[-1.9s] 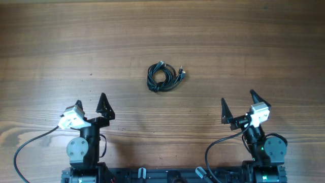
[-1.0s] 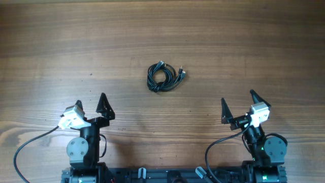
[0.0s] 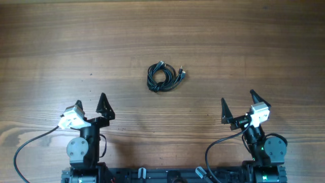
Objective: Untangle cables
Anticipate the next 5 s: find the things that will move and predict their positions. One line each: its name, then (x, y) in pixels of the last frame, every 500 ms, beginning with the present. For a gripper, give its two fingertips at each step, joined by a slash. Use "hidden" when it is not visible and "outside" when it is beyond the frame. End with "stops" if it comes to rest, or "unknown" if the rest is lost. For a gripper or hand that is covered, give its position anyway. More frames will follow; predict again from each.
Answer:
robot's left gripper: (80, 101)/(102, 94) (80, 101)/(102, 94) (80, 101)/(102, 94) (80, 101)/(102, 94) (80, 101)/(102, 94) (80, 100)/(103, 93) (74, 66)/(101, 57) (120, 45)/(145, 41) (131, 45)/(149, 37) (135, 46)/(154, 37) (138, 49)/(157, 40)
robot's right gripper: (223, 99)/(250, 91) (223, 99)/(250, 91) (223, 99)/(250, 91) (223, 99)/(250, 91) (223, 98)/(250, 90) (223, 99)/(250, 90) (227, 85)/(256, 75) (217, 73)/(240, 69) (211, 71)/(232, 71) stops

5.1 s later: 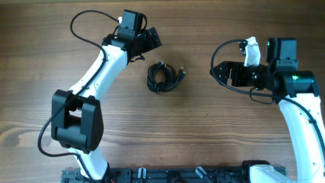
tangled black cable bundle: (164, 77) (164, 77) (164, 77) (164, 75) (162, 71) (163, 72) (175, 88) (167, 49) (172, 55) (175, 95) (171, 93)
robot's left gripper: (138, 48)/(158, 39) (142, 54)/(154, 50) (146, 66)/(153, 67) (148, 72)/(152, 72) (151, 71)/(151, 71) (153, 63)/(153, 63) (167, 66)/(167, 66) (168, 33)/(168, 32) (175, 8)/(175, 8) (178, 69)/(181, 66) (144, 62)/(159, 49)
robot's right gripper: (211, 71)/(232, 72) (211, 72)/(232, 73) (211, 73)/(232, 74) (211, 73)/(232, 74) (211, 73)/(232, 74) (207, 66)/(226, 69) (181, 64)/(197, 70) (189, 66)/(206, 72) (209, 59)/(226, 65) (219, 62)/(236, 70) (218, 65)/(237, 72)

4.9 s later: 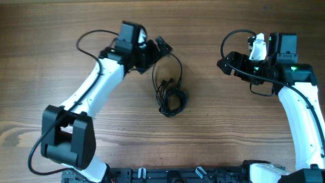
tangled black cable bundle: (171, 93) (171, 93) (171, 93) (171, 91) (174, 85) (172, 79) (170, 73) (175, 60) (188, 48) (201, 49) (199, 52)
robot's left gripper: (152, 61)/(169, 48) (134, 84)/(141, 79) (154, 97)/(165, 90) (157, 100)/(160, 98) (165, 90)/(165, 90) (172, 76)/(172, 75) (176, 77)/(176, 77) (173, 60)/(173, 60) (182, 48)/(182, 48) (193, 52)/(193, 52) (193, 52)/(193, 52)
robot's right gripper: (218, 64)/(237, 71) (192, 78)/(210, 81) (184, 83)/(203, 86) (184, 83)/(203, 86) (183, 83)/(202, 86) (180, 77)/(196, 79) (181, 73)/(192, 75) (194, 71)/(206, 75) (199, 68)/(211, 72) (201, 66)/(210, 70) (195, 74)/(201, 76)

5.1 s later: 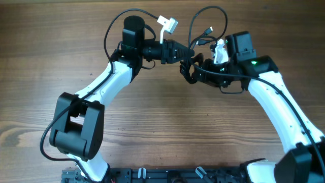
tangled black cable bundle: (199, 52) (192, 63) (193, 68) (195, 68) (196, 68) (194, 68) (191, 67) (189, 67) (188, 69) (187, 73) (188, 75)
robot's left gripper: (194, 53)/(194, 53) (194, 56)/(194, 56) (181, 74)/(185, 72) (186, 67)/(195, 66) (187, 63)/(195, 66) (190, 64)/(198, 70) (195, 66)/(200, 70) (185, 69)/(186, 69) (183, 72)/(183, 71) (186, 74)/(186, 73) (189, 77)/(190, 76)
robot's right gripper: (193, 76)/(197, 78) (196, 77)/(196, 77) (209, 70)/(210, 70) (209, 71)/(219, 74) (209, 74)/(220, 78) (210, 74)/(220, 77) (210, 75)/(220, 79) (210, 76)/(221, 80) (204, 75)/(205, 75) (194, 75)/(194, 75) (197, 76)/(197, 76)

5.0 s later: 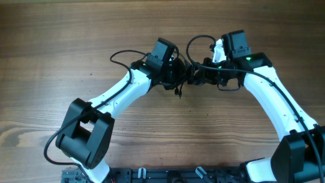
tangled black cable bundle: (188, 75) (197, 72) (198, 74) (201, 80) (197, 82) (191, 79) (188, 75) (186, 72) (186, 70) (185, 69) (194, 65)
robot's left gripper: (189, 77)/(190, 76) (195, 64)/(195, 64) (191, 68)/(191, 67) (193, 72)/(193, 72) (196, 68)/(196, 68) (183, 71)/(183, 71) (177, 66)/(177, 66) (175, 64)/(175, 64) (174, 64)/(174, 64) (177, 65)/(177, 65) (191, 61)/(191, 61)
robot's right gripper: (197, 76)/(197, 76) (198, 75)/(198, 75) (210, 67)/(216, 70) (194, 77)/(195, 77) (191, 87)/(191, 87) (207, 72)/(213, 74) (203, 70)/(215, 73) (187, 75)/(198, 72) (193, 74)/(199, 75) (207, 67)/(209, 68) (209, 62)/(211, 63)

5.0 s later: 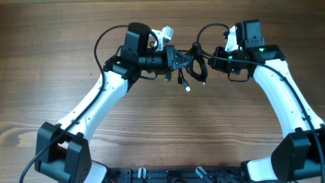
tangled black cable bundle: (194, 65) (189, 70) (177, 76) (183, 76) (186, 75) (175, 73) (174, 69) (186, 66) (191, 67) (190, 69) (194, 78)
robot's left gripper: (191, 61)/(191, 61) (183, 69)/(183, 70) (170, 72)/(170, 72) (179, 72)/(179, 72) (184, 72)/(184, 72) (183, 68)/(183, 68) (159, 68)/(159, 68) (186, 63)/(186, 63) (187, 62)/(187, 62) (191, 64)/(191, 65) (193, 74)/(193, 74)
robot's right gripper: (209, 62)/(211, 63) (210, 63)/(215, 65) (200, 67)/(206, 69) (192, 61)/(198, 64) (191, 64)/(192, 65) (219, 61)/(219, 61) (257, 64)/(257, 65) (219, 57)/(225, 58) (207, 61)/(212, 64) (202, 61)/(205, 62) (201, 66)/(207, 68)

